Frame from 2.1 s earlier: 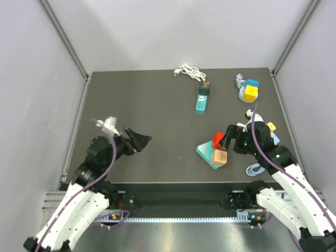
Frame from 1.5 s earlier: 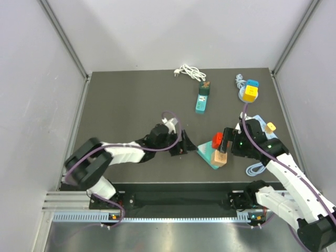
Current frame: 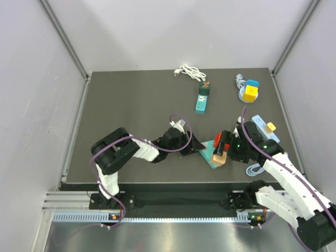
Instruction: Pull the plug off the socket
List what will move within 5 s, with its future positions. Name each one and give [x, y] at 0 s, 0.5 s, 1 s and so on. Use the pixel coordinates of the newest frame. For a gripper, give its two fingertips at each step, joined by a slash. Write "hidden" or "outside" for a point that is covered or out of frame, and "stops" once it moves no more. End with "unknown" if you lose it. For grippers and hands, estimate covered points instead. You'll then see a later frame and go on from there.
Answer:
tan cube plug: [219, 158] [219, 158] [219, 158] [219, 158] [220, 158] [221, 157] [223, 155] [225, 154] [224, 156] [223, 159] [222, 158]
red cube plug: [222, 141] [222, 141] [222, 141] [223, 141] [224, 141] [224, 140] hidden [226, 136] [224, 138] stops
teal triangular socket: [212, 152] [212, 152] [212, 152] [213, 152] [214, 152] [214, 151] [216, 149] [217, 148] [216, 151] stops
robot's left gripper: [198, 151]/[205, 148] [199, 151]/[205, 149] [201, 151]/[205, 149] [201, 151]/[206, 149] [201, 151]/[206, 149] [202, 151]/[206, 148] [202, 149]/[208, 147] [201, 145]/[206, 144] [196, 151]/[207, 151] [200, 158]/[211, 157] [205, 158]/[211, 156]
robot's right gripper: [215, 152]/[232, 158] [213, 152]/[230, 157] [212, 152]/[228, 158] [213, 155]/[227, 160] [214, 155]/[225, 159] [215, 155]/[226, 158] [217, 154]/[228, 157] [219, 150]/[230, 153] [218, 157]/[228, 159] [216, 156]/[226, 159] [215, 156]/[225, 159]

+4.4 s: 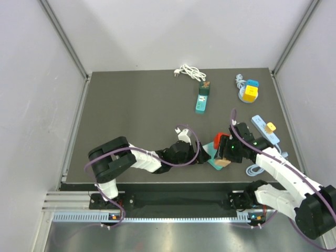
tan cube plug: [223, 159] [222, 158] [223, 157] [225, 157] [222, 143] [218, 141] [185, 125] [137, 105] [133, 108] [137, 112] [140, 114]
robot's left gripper: [198, 158]/[210, 157] [204, 159]/[211, 156] [208, 155]/[212, 153] [210, 156]/[214, 154] [209, 154]/[213, 152] [195, 156]/[208, 155] [167, 150]/[180, 150] [141, 151]/[153, 151] [137, 152]/[149, 151] [140, 152]/[153, 151] [154, 151]/[169, 152]
robot's right gripper: [216, 157]/[227, 159] [215, 156]/[225, 159] [216, 155]/[226, 159] [219, 154]/[229, 158] [217, 141]/[227, 145] [217, 142]/[227, 145] [177, 125]/[185, 125] [127, 103]/[134, 103] [124, 113]/[130, 114] [132, 107]/[145, 108] [173, 102]/[190, 101]

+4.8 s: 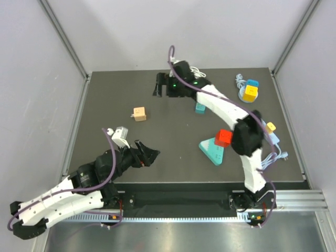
red cube plug: [224, 138] [224, 138] hidden hidden hidden hidden hidden hidden hidden [223, 132] [222, 132]
robot's left gripper: [146, 151]/[160, 151] [179, 144]/[195, 148] [217, 141]/[234, 150] [221, 141]/[238, 152] [216, 135]/[232, 144] [214, 136]/[227, 144] [213, 133]/[225, 138] [212, 136]/[224, 140] stops
robot's right gripper: [153, 95]/[169, 95] [204, 131]/[222, 134] [242, 138]/[256, 146] [254, 143]/[264, 154] [253, 145]/[263, 155] [246, 145]/[256, 154] [232, 148]/[242, 157] [222, 151]/[231, 160] [219, 149]/[225, 159] [217, 148]/[221, 157] [216, 149]/[217, 152]

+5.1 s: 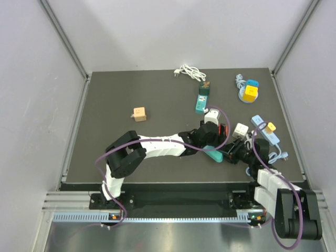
red cube plug: [222, 131] [217, 127] [220, 124] [184, 120] hidden hidden hidden hidden hidden [143, 125] [143, 125]
robot's left gripper: [214, 135]/[226, 138] [212, 132]/[224, 134] [218, 128]/[230, 132] [173, 126]/[186, 128] [134, 132]/[147, 131] [130, 131]/[143, 131] [133, 129]/[143, 132] [132, 129]/[144, 133] [131, 124]/[149, 128] [140, 129]/[158, 130] [164, 108]/[180, 110]
robot's right gripper: [216, 148]/[217, 151] [215, 143]/[216, 145] [217, 142]/[217, 145] [217, 144]/[219, 148] [219, 143]/[230, 151] [218, 144]/[232, 150] [217, 145]/[231, 151] [216, 147]/[230, 152] [215, 149]/[230, 154] [211, 141]/[228, 145] [203, 122]/[216, 126]

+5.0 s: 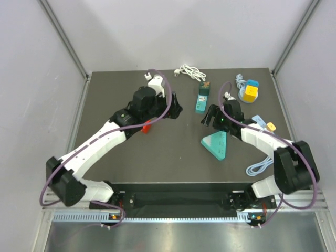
dark green cube plug: [204, 88] [204, 88] hidden hidden hidden hidden [208, 94] [208, 94] hidden hidden hidden
teal power strip with white cord: [202, 100] [202, 100] [202, 100] [202, 100] [206, 103] [208, 107] stops
robot's left gripper: [165, 106]/[181, 109] [179, 97]/[194, 99] [169, 105]/[185, 107] [165, 106]/[181, 107] [173, 104]/[188, 105] [181, 97]/[196, 94] [191, 93]/[204, 90] [200, 94]/[214, 93] stops
robot's right gripper: [203, 121]/[216, 125] [197, 105]/[210, 110] [193, 102]/[204, 105] [195, 106]/[206, 108] [201, 110]/[209, 110] [201, 115]/[217, 115] [219, 114]/[221, 115] [213, 112]/[213, 112] [210, 112]/[210, 112] [208, 113]/[208, 113] [206, 110]/[206, 110]

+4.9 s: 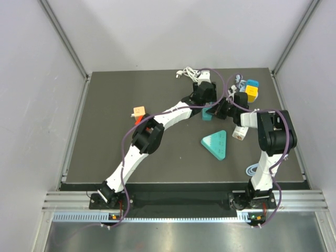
dark green cube plug: hidden hidden hidden hidden [216, 83] [199, 89] [161, 105] [142, 132] [137, 142] stops
teal power strip with white cord: [207, 107] [207, 107] [207, 108] [208, 110] [210, 113] stops
robot's left gripper: [202, 93]/[213, 93] [202, 94]/[214, 94] [203, 95]/[214, 95] [203, 97]/[214, 97] [207, 89]/[218, 90] [200, 85]/[211, 86] [152, 100]/[164, 100] [134, 135]/[147, 134] [130, 142]/[142, 141] [128, 140]/[143, 140] [134, 136]/[151, 135]
robot's right gripper: [206, 111]/[206, 111] [206, 109]/[206, 109] [205, 110]/[205, 110] [203, 111]/[203, 111] [204, 112]/[204, 112] [204, 113]/[205, 114] [200, 107]/[201, 108] [202, 111]/[204, 112] [205, 113]/[207, 114] [209, 118]/[212, 119] [212, 120]/[215, 121]

